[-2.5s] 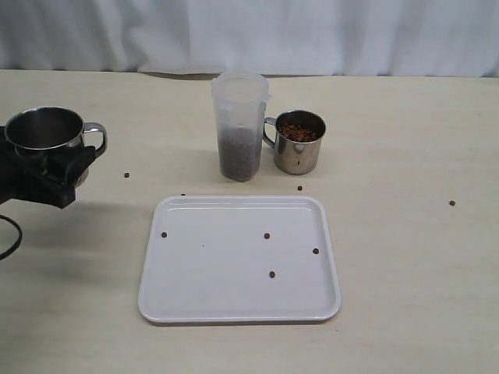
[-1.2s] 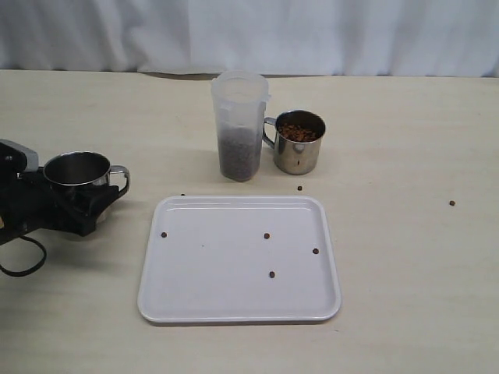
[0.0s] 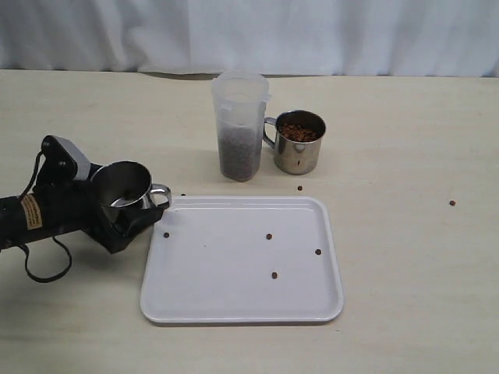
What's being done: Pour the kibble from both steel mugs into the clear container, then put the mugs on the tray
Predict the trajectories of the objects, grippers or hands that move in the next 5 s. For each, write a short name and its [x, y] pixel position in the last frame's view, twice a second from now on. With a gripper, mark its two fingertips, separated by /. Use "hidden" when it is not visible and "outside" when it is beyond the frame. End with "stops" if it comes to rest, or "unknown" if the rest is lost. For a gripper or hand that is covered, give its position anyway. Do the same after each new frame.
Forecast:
robot's left gripper: [136, 179]/[161, 208] [122, 152]/[145, 181] [92, 103]/[92, 103] outside stops
robot's right gripper: outside outside outside outside outside outside outside outside outside [386, 163]/[389, 162] [355, 161]/[357, 160]

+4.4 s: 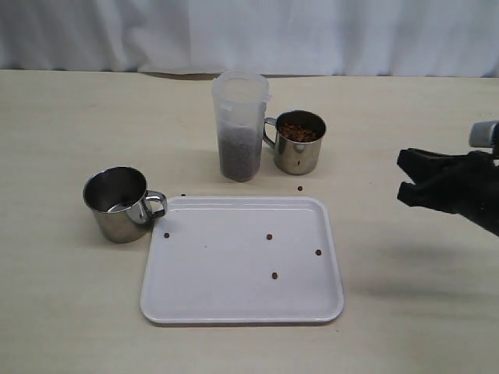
steel mug: [298, 142] [298, 142] [298, 142] [298, 142] [298, 141] [300, 138] [301, 135] [303, 133] [307, 130] [307, 96] [306, 53]
robot's right gripper: [404, 157]/[407, 157] [356, 164]/[358, 162] [334, 180]/[355, 161] [296, 157]/[320, 134] [296, 148]/[322, 129] [291, 141]/[317, 122] [289, 140]/[316, 121] [290, 137]/[316, 119] [294, 132]/[318, 118] [315, 92]/[343, 79] [314, 40]/[351, 16]

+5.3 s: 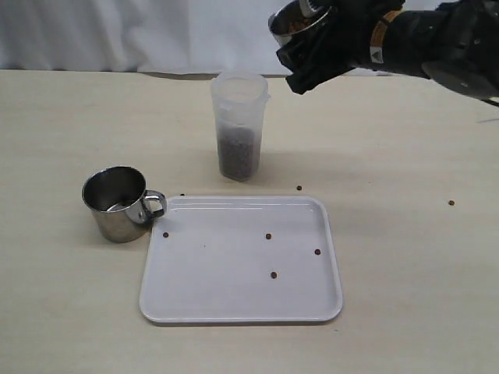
steel mug: [306, 28] [288, 26] [281, 33] [281, 38] [281, 42] [280, 39] [279, 37] [278, 36] [276, 34] [271, 26] [267, 28]
robot's right gripper: [286, 47]/[320, 16] [280, 53]/[306, 10] [274, 60]/[287, 11] [276, 55]/[284, 5] [275, 63]/[274, 14] [276, 63]/[274, 14] [276, 55]/[271, 6] [278, 55]/[269, 6] [279, 54]/[267, 7] [272, 44]/outside [270, 49]/[254, 4]

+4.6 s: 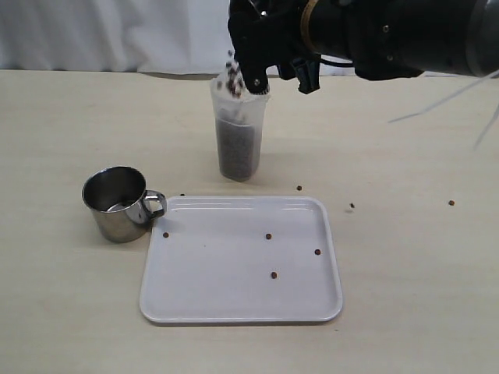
steel mug: [268, 19] [267, 30] [265, 29] [264, 27] [260, 24] [252, 23] [245, 24] [242, 22] [248, 23] [307, 24] [366, 25]
robot's right gripper: [270, 40]/outside [271, 49]/[253, 4] [272, 48]/[252, 5] [274, 47]/[250, 6] [275, 44]/[248, 6] [261, 39]/[230, 4] [266, 33]/[228, 6] [266, 29]/[225, 11] [258, 27]/[214, 18] [272, 26]/outside [345, 1]/outside

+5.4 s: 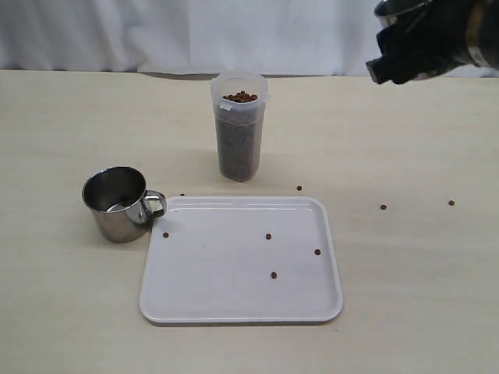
steel mug: [413, 25] [414, 144] [429, 170] [395, 186] [337, 202] [300, 207] [290, 202] [285, 204] [285, 207] [290, 213] [295, 218]
robot's right gripper: [392, 40]/[447, 11] [387, 161]/[434, 146] [401, 169]/[450, 157] [354, 189]/[396, 169] [299, 215]/[330, 188] [278, 216]/[305, 188] [272, 213]/[297, 184] [271, 217]/[295, 188] [271, 217]/[295, 188] [270, 221]/[297, 187] [287, 208]/[318, 169]

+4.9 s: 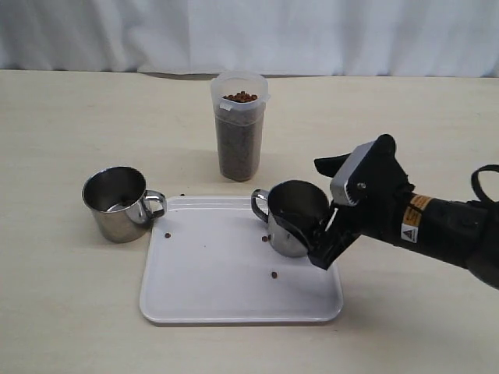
steel mug: [120, 204] [120, 204] [120, 204] [120, 204] [120, 204] [120, 204] [120, 203] [120, 201] [119, 198] [118, 196] [115, 191]
robot's left gripper: outside outside outside outside [82, 232]/[82, 232] [105, 224]/[105, 224] [86, 206]/[119, 234] [94, 194]/[126, 223] [108, 190]/[138, 218] [111, 166]/[143, 194] [112, 158]/[143, 185]
robot's right gripper: [281, 209]/[311, 172] [325, 196]/[360, 164] outside outside outside stops

